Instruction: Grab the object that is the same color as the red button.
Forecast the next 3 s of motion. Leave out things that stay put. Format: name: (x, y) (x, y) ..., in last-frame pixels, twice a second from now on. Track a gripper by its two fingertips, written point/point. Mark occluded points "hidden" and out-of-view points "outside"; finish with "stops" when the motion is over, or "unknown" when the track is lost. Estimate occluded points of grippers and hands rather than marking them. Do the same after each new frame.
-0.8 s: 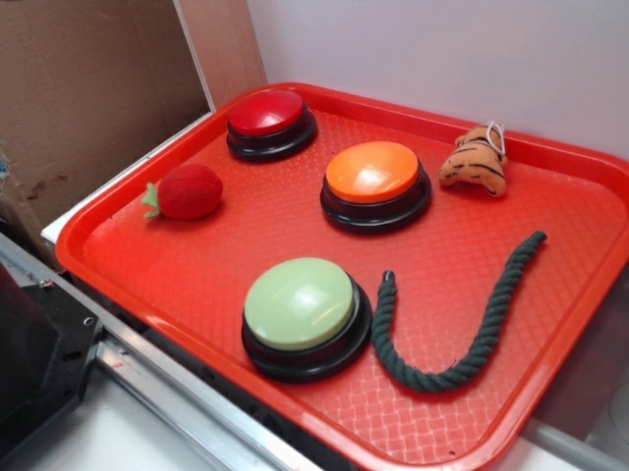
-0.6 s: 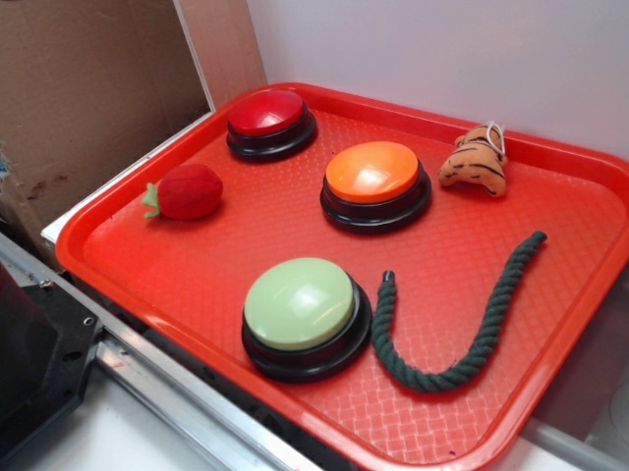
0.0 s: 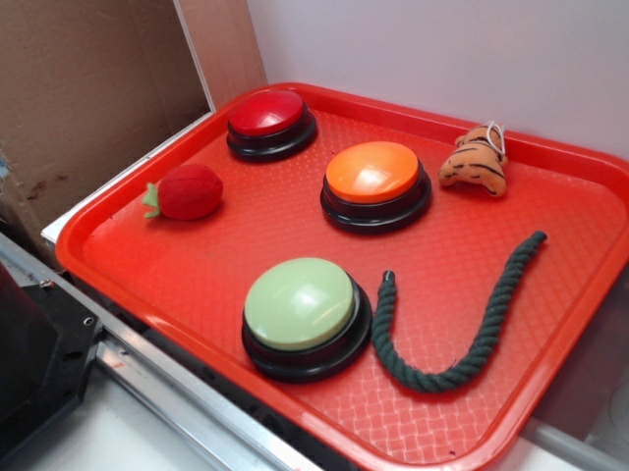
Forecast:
red plush strawberry: (185, 193) (185, 194) (184, 195) (184, 196) (183, 200) (168, 169) (121, 92)
robot's right gripper: outside outside (136, 28)/(127, 62) (181, 132)/(176, 163) (186, 195)/(184, 221) (186, 205)/(186, 226) (120, 95)/(150, 108)

